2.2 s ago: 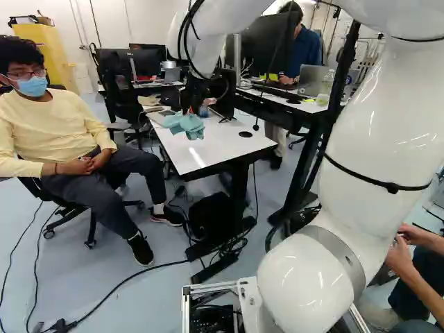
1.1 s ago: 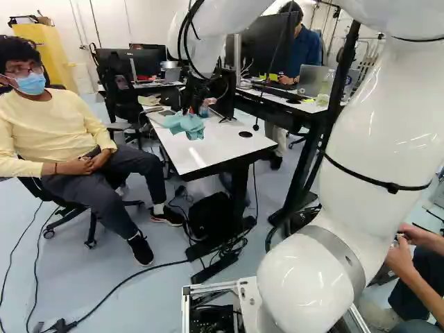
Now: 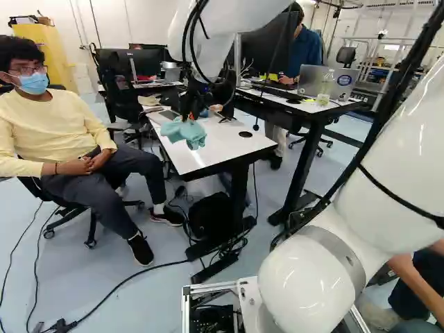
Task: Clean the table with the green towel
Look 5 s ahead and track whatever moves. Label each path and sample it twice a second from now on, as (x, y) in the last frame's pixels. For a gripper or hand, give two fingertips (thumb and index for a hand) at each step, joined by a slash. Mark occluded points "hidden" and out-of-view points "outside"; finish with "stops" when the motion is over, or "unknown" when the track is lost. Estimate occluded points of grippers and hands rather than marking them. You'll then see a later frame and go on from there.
green towel: (185, 133) (185, 136) (186, 137) (189, 133) (189, 127) (188, 128) (186, 130) (185, 134) (184, 138) (183, 142) (183, 147)
hand on the left: (402, 239)/(391, 241) (400, 239)/(390, 241) (400, 239)/(390, 241) (401, 239)/(390, 241) (400, 239)/(391, 241) (400, 237)/(389, 240) (400, 236)/(386, 238) (400, 236)/(384, 238) (400, 236)/(383, 237) (399, 236)/(382, 236) (398, 235)/(381, 234)
hand on the right: (399, 230)/(394, 225) (398, 229)/(393, 225) (398, 229)/(393, 225) (398, 229)/(393, 225) (398, 229)/(393, 225) (395, 227)/(391, 223) (393, 226)/(390, 221) (393, 227)/(388, 221) (394, 228)/(386, 221) (396, 228)/(384, 221) (396, 229)/(381, 221)
robot's right gripper: (183, 123)/(189, 122) (184, 126)/(189, 126) (184, 127)/(190, 126) (189, 123)/(194, 123) (188, 119)/(193, 118) (186, 120)/(191, 119) (185, 123)/(190, 122) (183, 124)/(188, 124) (183, 129)/(187, 129) (182, 134)/(187, 133) (183, 140)/(187, 139)

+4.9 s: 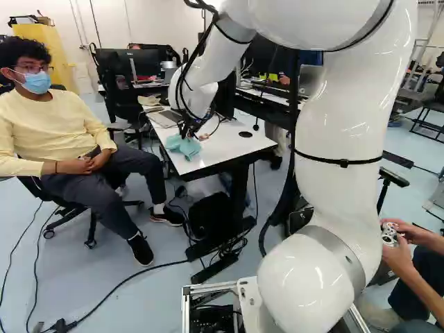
green towel: (183, 146) (184, 148) (184, 148) (183, 148) (182, 147) (180, 146) (185, 148) (190, 150) (188, 153) (181, 156) (177, 152)
robot's right gripper: (182, 139)/(187, 138) (183, 145)/(187, 144) (183, 145)/(187, 144) (184, 148)/(188, 147) (180, 148)/(184, 147) (179, 144)/(183, 143) (187, 142)/(191, 142) (190, 147)/(195, 146) (187, 152)/(192, 151) (177, 154)/(181, 153) (173, 149)/(178, 148)

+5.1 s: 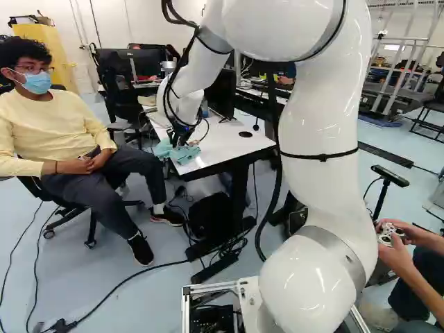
green towel: (177, 151) (182, 146) (186, 148) (190, 150) (189, 151) (184, 151) (180, 150) (179, 145) (180, 138) (180, 133) (182, 130)
hand on the left: (393, 234)/(377, 231) (400, 234)/(378, 231) (400, 235)/(379, 231) (401, 236)/(380, 232) (401, 236)/(381, 232) (400, 236)/(380, 232) (399, 235)/(380, 232) (399, 235)/(381, 233) (398, 235)/(383, 235) (398, 235)/(385, 237) (397, 234)/(387, 238)
hand on the right: (393, 224)/(379, 221) (393, 224)/(379, 221) (393, 224)/(380, 221) (394, 223)/(381, 221) (395, 224)/(381, 221) (396, 226)/(381, 221) (397, 228)/(381, 221) (397, 229)/(383, 221) (397, 229)/(387, 221) (397, 229)/(390, 221) (396, 229)/(392, 223)
robot's right gripper: (174, 148)/(178, 147) (179, 143)/(183, 142) (189, 143)/(193, 142) (191, 147)/(195, 147) (181, 151)/(186, 150) (176, 150)/(180, 149) (175, 145)/(180, 145) (175, 139)/(180, 138) (178, 130)/(183, 130) (179, 124)/(184, 124) (181, 122)/(185, 121)

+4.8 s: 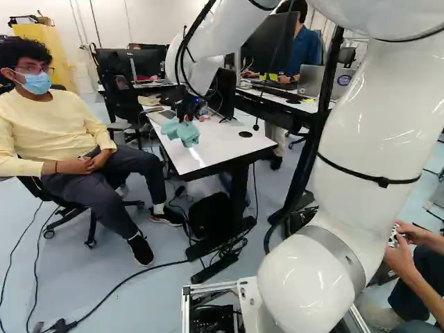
green towel: (181, 131) (183, 129) (185, 126) (185, 124) (185, 125) (184, 130) (185, 133) (187, 134) (189, 128) (189, 123) (185, 119)
robot's right gripper: (180, 123)/(185, 122) (182, 121)/(187, 120) (183, 117)/(188, 117) (183, 116)/(188, 116) (183, 116)/(188, 116) (182, 121)/(187, 120) (183, 125)/(188, 124) (185, 124)/(191, 124) (187, 120)/(193, 119) (188, 115)/(193, 115) (184, 112)/(188, 111)

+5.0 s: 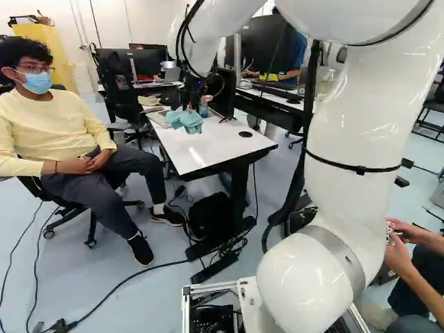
green towel: (185, 119) (183, 117) (181, 119) (180, 123) (179, 127) (179, 130) (178, 134) (178, 139) stops
hand on the left: (393, 234)/(385, 236) (395, 234)/(384, 235) (395, 234)/(382, 233) (396, 234)/(379, 231) stops
robot's right gripper: (184, 112)/(188, 111) (182, 109)/(187, 109) (180, 111)/(184, 110) (178, 116)/(183, 115) (178, 119)/(182, 119) (177, 122)/(181, 121) (177, 126)/(181, 126) (178, 133)/(182, 132) (178, 133)/(182, 133) (178, 134)/(182, 134) (179, 138)/(183, 138)

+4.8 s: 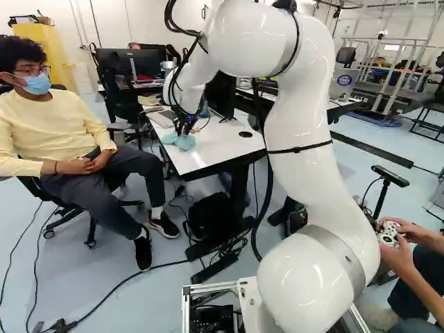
robot's right gripper: (179, 137)/(183, 136) (179, 139)/(184, 139) (174, 140)/(178, 139) (169, 136)/(173, 136) (173, 132)/(177, 132) (182, 132)/(186, 132) (186, 135)/(190, 135) (179, 139)/(183, 138) (172, 138)/(176, 137) (175, 134)/(179, 133) (181, 136)/(184, 136)

